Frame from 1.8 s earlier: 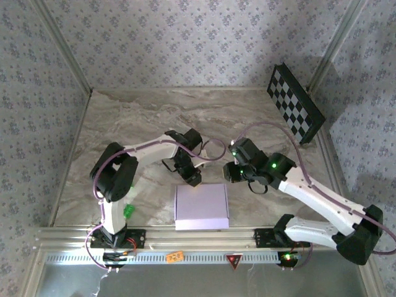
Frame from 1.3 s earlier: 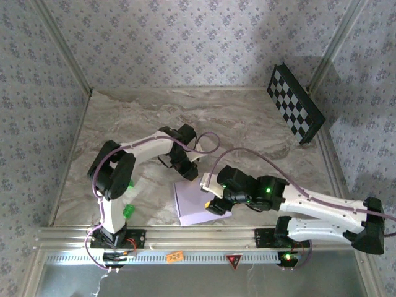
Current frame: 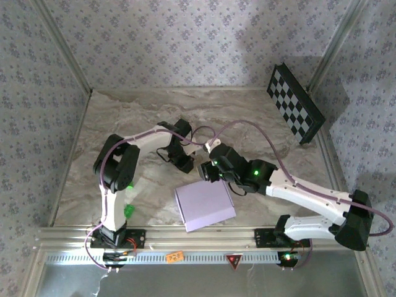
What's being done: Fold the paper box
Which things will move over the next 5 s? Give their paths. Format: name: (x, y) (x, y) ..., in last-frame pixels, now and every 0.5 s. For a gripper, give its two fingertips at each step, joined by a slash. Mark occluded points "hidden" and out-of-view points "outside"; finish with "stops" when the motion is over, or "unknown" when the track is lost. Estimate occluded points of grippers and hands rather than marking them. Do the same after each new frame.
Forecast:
robot's left gripper: (188, 171)/(189, 172) (191, 175)/(196, 180) (194, 179)/(197, 183) (194, 182)/(196, 185) (194, 183)/(196, 184) (190, 178)/(191, 179) (189, 177)/(191, 179) (174, 183)/(187, 188) (173, 198)/(189, 198) (181, 178)/(194, 176) (178, 187)/(191, 186)
robot's right gripper: (201, 167)/(211, 162) (216, 162)/(226, 160) (220, 162)/(230, 161) (220, 162)/(230, 160) (220, 163)/(229, 161) (214, 170)/(222, 167) (217, 178)/(226, 176) (222, 182)/(234, 183) (214, 185)/(227, 187) (216, 179)/(228, 182) (222, 183)/(236, 186)

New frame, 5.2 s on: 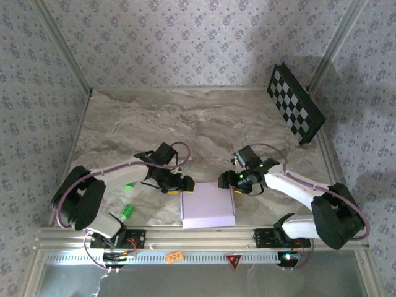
lilac paper box: (208, 205) (202, 192) (203, 187) (204, 186) (204, 186) (204, 183) (203, 178) (201, 180) (200, 192) stops
robot's left gripper: (178, 192)/(192, 190) (180, 173)/(193, 171) (175, 175)/(188, 173) (173, 172)/(186, 172) (173, 173)/(185, 172) (173, 172)/(185, 172) (182, 155)/(193, 158) (191, 162)/(201, 178) (175, 160)/(188, 169) (164, 175)/(179, 174) (165, 177)/(180, 174)
robot's right gripper: (220, 186)/(232, 189) (217, 177)/(229, 181) (218, 169)/(230, 171) (219, 166)/(230, 168) (219, 164)/(231, 167) (218, 163)/(228, 165) (218, 161)/(228, 163) (218, 163)/(228, 165) (221, 166)/(229, 167) (206, 174)/(208, 174) (206, 172)/(207, 172)

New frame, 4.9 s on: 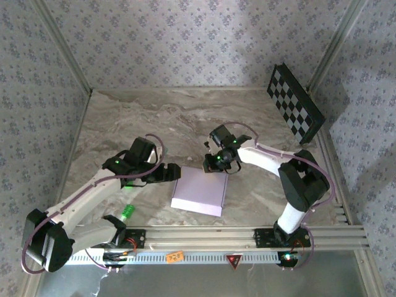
lilac paper box: (200, 192) (200, 189) (201, 181) (204, 177) (208, 183) (210, 192) (210, 192) (210, 190) (210, 185) (211, 181) (216, 178)
robot's left gripper: (164, 177)/(180, 174) (164, 180)/(180, 174) (167, 182)/(181, 170) (174, 175)/(185, 159) (183, 172)/(192, 156) (185, 166)/(195, 152) (179, 179)/(191, 165) (179, 184)/(192, 171) (181, 187)/(195, 173) (189, 191)/(200, 175) (200, 175)/(207, 160)
robot's right gripper: (205, 171)/(207, 171) (207, 170)/(208, 170) (209, 166)/(210, 166) (210, 167)/(211, 167) (212, 166)/(214, 166) (215, 164)/(217, 164) (211, 167)/(214, 166) (212, 169)/(214, 169) (212, 167)/(215, 167) (213, 168)/(215, 168) (217, 166)/(221, 166)

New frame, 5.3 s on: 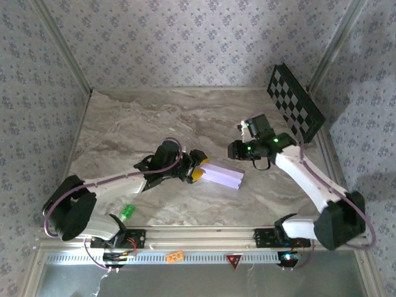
lilac paper box: (220, 175) (220, 173) (223, 171) (226, 169) (227, 168) (227, 168) (230, 167) (233, 167) (234, 169) stops
robot's left gripper: (202, 172)/(208, 159) (202, 166)/(207, 157) (204, 166)/(208, 159) (208, 163)/(213, 155) (214, 160)/(219, 152) (222, 152)/(228, 144) (226, 153)/(231, 147) (231, 153)/(236, 147) (235, 151)/(240, 145) (241, 153)/(246, 147) (240, 155)/(247, 149)
robot's right gripper: (229, 154)/(237, 154) (240, 159)/(250, 161) (240, 164)/(249, 165) (244, 170)/(254, 173) (242, 168)/(249, 173) (234, 174)/(240, 179) (241, 166)/(246, 170) (245, 175)/(249, 178) (240, 176)/(242, 179) stops

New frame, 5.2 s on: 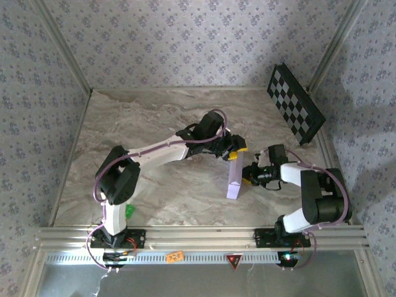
lilac paper box: (236, 171) (235, 171) (235, 171) (235, 171) (235, 171) (234, 170) (233, 168) (231, 167) stops
robot's left gripper: (240, 155)/(247, 149) (240, 156)/(247, 151) (239, 157)/(246, 151) (239, 157)/(246, 151) (236, 157)/(246, 150) (222, 157)/(233, 150) (217, 155)/(229, 149) (219, 141)/(230, 136) (217, 136)/(226, 131) (217, 140)/(226, 135) (219, 139)/(224, 136)
robot's right gripper: (239, 176)/(241, 178) (245, 168)/(248, 170) (242, 161)/(249, 168) (235, 162)/(243, 169) (235, 163)/(242, 170) (233, 163)/(240, 170) (230, 162)/(238, 168) (228, 162)/(236, 167) stops

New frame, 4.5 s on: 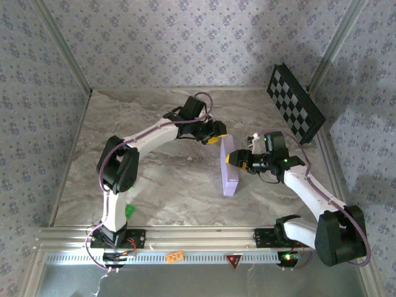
lilac paper box: (230, 166) (230, 166) (231, 166) (231, 166) (231, 166) (230, 166) (230, 166) (226, 166) (214, 161) (205, 159) (203, 168)
robot's left gripper: (218, 140)/(226, 135) (219, 139)/(224, 136) (218, 140)/(224, 137) (217, 141)/(223, 138) (218, 141)/(221, 139) (209, 136)/(217, 133) (217, 131)/(227, 129) (217, 141)/(227, 139) (192, 147)/(202, 145) (176, 157)/(188, 155) (172, 186)/(186, 183)
robot's right gripper: (227, 161)/(235, 166) (227, 161)/(237, 166) (233, 170)/(242, 174) (236, 175)/(244, 179) (237, 178)/(242, 180) (237, 173)/(248, 177) (234, 177)/(245, 187) (227, 175)/(239, 185) (224, 162)/(238, 169) (212, 158)/(227, 158) (213, 183)/(229, 183)

